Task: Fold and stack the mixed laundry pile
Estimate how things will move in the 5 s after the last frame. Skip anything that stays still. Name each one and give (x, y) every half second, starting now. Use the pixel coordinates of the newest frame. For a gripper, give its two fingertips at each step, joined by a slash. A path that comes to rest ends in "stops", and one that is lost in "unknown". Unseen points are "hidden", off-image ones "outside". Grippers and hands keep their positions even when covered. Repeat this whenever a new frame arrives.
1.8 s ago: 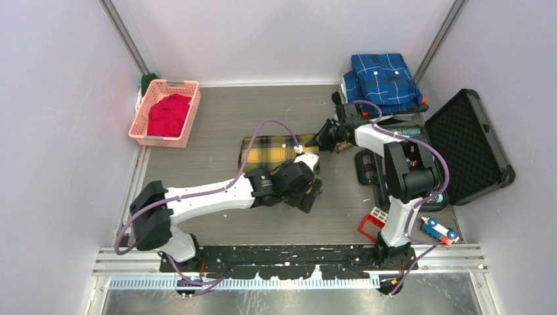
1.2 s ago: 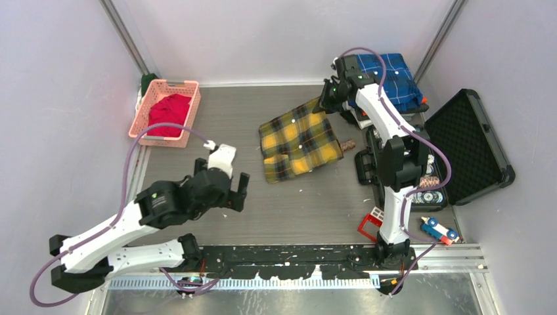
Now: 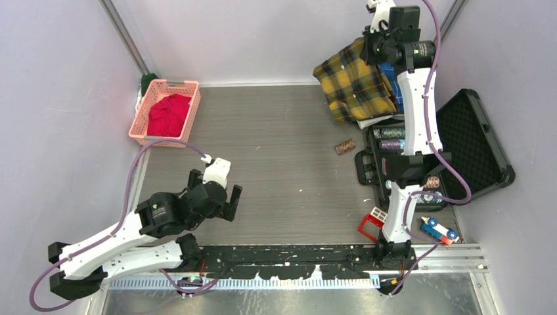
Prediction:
yellow plaid shirt: (357, 83) (361, 74) (371, 66) (383, 78) (385, 75) (384, 78) (385, 79) (385, 79) (386, 79) (389, 79) (391, 80)
robot's right gripper: (361, 55)/(361, 55) (370, 45)/(370, 45) (389, 36)/(389, 36) (402, 46)/(402, 46) (411, 40)/(411, 40) (408, 55)/(408, 55) (410, 49)/(430, 51) (413, 33)/(426, 39) (376, 68)/(389, 74) (368, 58)/(385, 63) (351, 25)/(372, 27)

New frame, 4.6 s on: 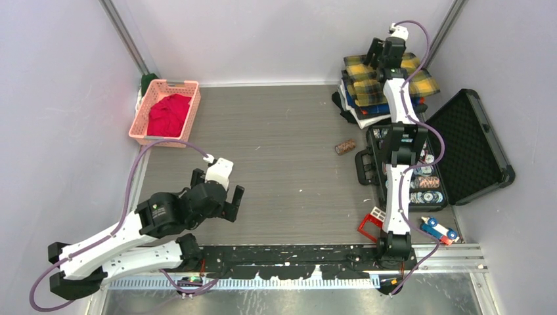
red t-shirt: (169, 116) (169, 116) (169, 116) (169, 116) (169, 116) (169, 116) (169, 116) (169, 116) (169, 116) (169, 115) (176, 105)
robot's left gripper: (212, 191)/(239, 202) (211, 190)/(238, 202) (206, 189)/(233, 200) (204, 172)/(234, 184) (178, 140)/(208, 139) (161, 118)/(182, 106) (152, 102)/(169, 89) (154, 91)/(168, 80) (163, 103)/(175, 95) (172, 107)/(172, 106) (175, 85)/(176, 85)
robot's right gripper: (366, 57)/(383, 61) (352, 14)/(374, 16) (368, 61)/(390, 68) (343, 122)/(362, 128) (329, 146)/(348, 150) (327, 148)/(346, 152) stops

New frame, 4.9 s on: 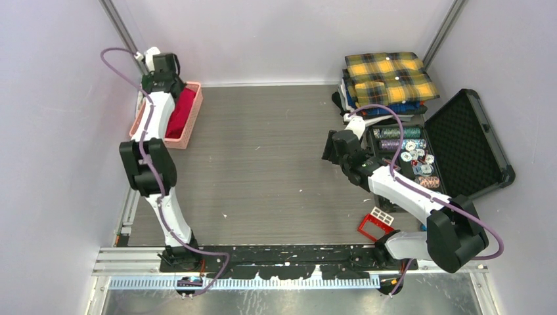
red t-shirt: (172, 112) (203, 57) (235, 155) (235, 157) (237, 157) (240, 157) (264, 147) (279, 139) (283, 143) stops
robot's left gripper: (175, 86)/(176, 86) (180, 21)/(182, 20) (199, 134)/(225, 128) (199, 171)/(220, 165) (207, 194)/(226, 183) (215, 180)/(216, 179) (208, 138)/(209, 138) (234, 156)/(250, 149) (249, 138)/(262, 132) (255, 137)/(260, 135) (253, 136)/(254, 136)
robot's right gripper: (327, 149)/(342, 151) (327, 149)/(342, 151) (310, 152)/(327, 153) (260, 172)/(274, 170) (258, 172)/(269, 172) (269, 168)/(269, 168) (295, 122)/(295, 122) (308, 127)/(308, 127) (314, 140)/(314, 140) (320, 139)/(320, 139) (326, 136)/(326, 136)

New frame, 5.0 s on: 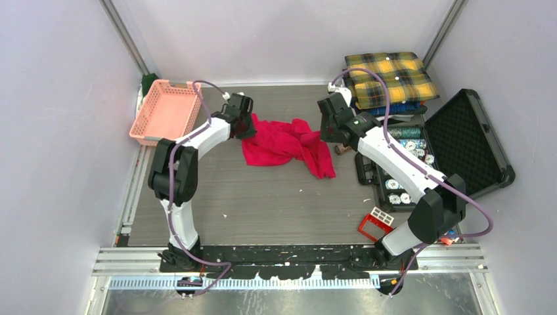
red t-shirt: (286, 144) (287, 148) (287, 149) (287, 149) (288, 141) (272, 59) (272, 141) (270, 145) stops
robot's left gripper: (253, 135)/(253, 135) (229, 139)/(250, 133) (236, 151)/(252, 147) (232, 157)/(241, 154) (242, 137)/(242, 137) (182, 21)/(182, 20) (198, 170)/(199, 169) (191, 177)/(210, 169) (223, 178)/(238, 174) (212, 181)/(229, 176) (191, 191)/(204, 183)
robot's right gripper: (327, 135)/(327, 135) (329, 134)/(329, 134) (329, 140)/(329, 140) (330, 143)/(330, 143) (335, 128)/(335, 128) (356, 40)/(356, 40) (339, 149)/(358, 159) (323, 161)/(334, 165) (345, 150)/(353, 154) (335, 157)/(350, 165) (335, 190)/(349, 195)

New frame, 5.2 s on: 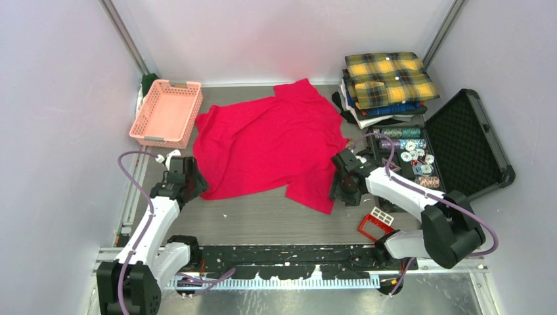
red t-shirt: (270, 145) (270, 145) (270, 145) (269, 146) (267, 147) (269, 150) (273, 156) (272, 154) (273, 151) stops
robot's left gripper: (193, 193)/(204, 185) (194, 192)/(204, 185) (197, 189)/(197, 188) (182, 192)/(182, 192) (185, 200)/(186, 199) (186, 199)/(186, 199) (188, 199)/(188, 198) (187, 194)/(187, 193) (189, 178)/(189, 178) (187, 173)/(190, 171) (173, 174)/(191, 156)
robot's right gripper: (332, 200)/(346, 204) (327, 205)/(337, 207) (328, 203)/(328, 203) (349, 200)/(349, 200) (326, 204)/(344, 208) (326, 198)/(326, 198) (345, 211)/(345, 211) (339, 195)/(339, 195) (333, 156)/(333, 156) (329, 147)/(329, 147) (333, 138)/(347, 141)

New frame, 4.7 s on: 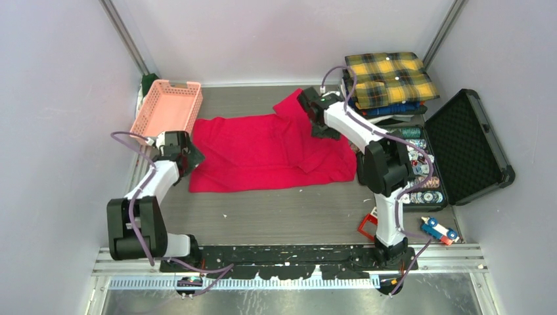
robot's left gripper: (179, 177)/(198, 160) (180, 192)/(195, 176) (187, 198)/(196, 187) (188, 186)/(188, 185) (175, 187)/(176, 187) (177, 189)/(177, 189) (177, 189)/(177, 189) (177, 189)/(177, 189) (177, 190)/(177, 189) (179, 190)/(179, 189) (168, 162)/(168, 162)
robot's right gripper: (324, 138)/(338, 139) (340, 167)/(349, 170) (338, 180)/(346, 183) (340, 187)/(348, 191) (334, 189)/(344, 195) (331, 184)/(340, 188) (344, 180)/(344, 180) (345, 174)/(356, 181) (334, 177)/(343, 184) (339, 176)/(339, 176) (345, 137)/(345, 137)

